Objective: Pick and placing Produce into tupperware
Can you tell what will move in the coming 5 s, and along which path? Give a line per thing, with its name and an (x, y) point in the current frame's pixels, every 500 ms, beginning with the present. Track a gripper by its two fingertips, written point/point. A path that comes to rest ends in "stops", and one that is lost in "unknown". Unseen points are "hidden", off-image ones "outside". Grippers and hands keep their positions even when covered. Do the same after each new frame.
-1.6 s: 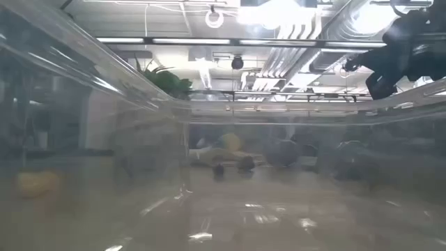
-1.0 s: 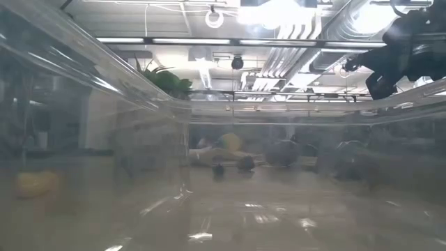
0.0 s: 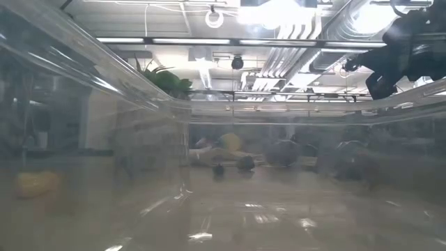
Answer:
robot's left gripper: (111, 40)/(110, 40) (111, 40)/(110, 40) (110, 39)/(110, 39) (110, 39)/(110, 39) (108, 37)/(108, 37) (106, 33)/(106, 33) (107, 35)/(107, 35) (113, 42)/(113, 42) outside outside outside
robot's right gripper: (357, 59)/(357, 59) (357, 59)/(357, 59) (357, 59)/(357, 59) (357, 59)/(357, 59) (357, 59)/(357, 59) (357, 59)/(357, 59) (351, 64)/(351, 64) outside outside outside outside

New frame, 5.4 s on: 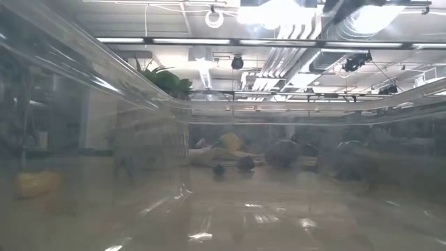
robot's right gripper: (324, 19)/(333, 28) (324, 66)/(334, 68) (324, 85)/(335, 86) (344, 123)/(357, 125) (337, 140)/(352, 142) (330, 147)/(344, 149) (332, 153)/(346, 155) (329, 153)/(349, 154) (332, 163)/(353, 163) (332, 164)/(347, 164) (334, 164)/(344, 164)

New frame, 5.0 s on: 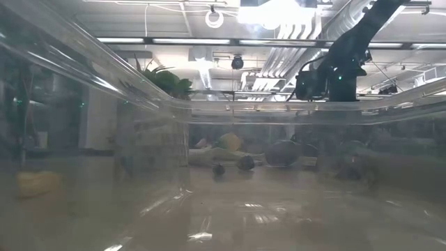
red strawberry: (343, 165) (314, 138) (266, 54) hidden hidden hidden hidden (275, 59) (270, 63) (271, 84) (260, 170)
robot's right gripper: (334, 164)/(344, 164) (300, 127)/(308, 130) (255, 50)/(259, 59) outside outside outside outside (278, 29)/(295, 58) (255, 63)/(275, 82) (262, 55)/(285, 78) (250, 48)/(286, 81)

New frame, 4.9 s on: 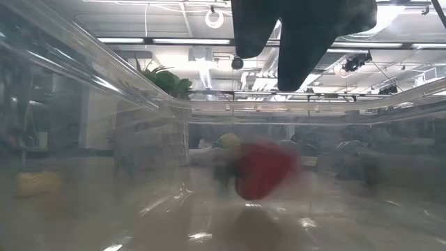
robot's right gripper: (251, 48)/(286, 82) outside outside (248, 9)/(260, 18) (263, 5)/(270, 13) (276, 21)/(279, 28) (286, 57)/(285, 64) (279, 64)/(274, 71) (277, 84)/(268, 90) (267, 94)/(259, 101) (269, 93)/(262, 101)

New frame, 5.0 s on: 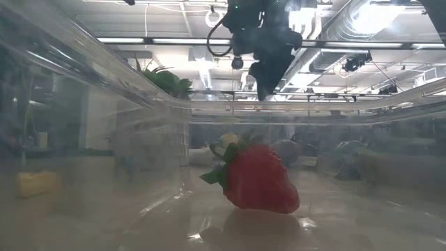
dark purple passion fruit: (282, 153) (282, 153) (282, 153) (282, 153) (282, 153) (282, 153) (282, 153) (282, 153) (274, 140) (251, 99) (242, 57)
robot's right gripper: (269, 93)/(262, 101) (281, 91)/(273, 99) (292, 101)/(282, 106) (288, 126)/(276, 129) (287, 142)/(274, 144) (288, 155)/(275, 155) (296, 163)/(283, 163) (290, 163)/(280, 163) (281, 151)/(273, 151) (246, 99)/(243, 104) (241, 64)/(240, 73)

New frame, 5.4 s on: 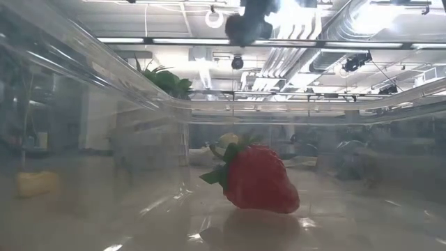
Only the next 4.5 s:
red strawberry: (256, 177) (256, 177) (256, 177) (256, 177) (256, 177) (247, 176) (230, 174) (217, 172) stops
dark purple passion fruit: (245, 29) hidden hidden hidden hidden hidden hidden (417, 171) (381, 170) (376, 167)
robot's right gripper: (241, 25)/(241, 40) outside outside outside outside (332, 30)/(297, 81) (394, 57)/(328, 111) (386, 23)/(325, 98) outside (287, 12)/(305, 32)

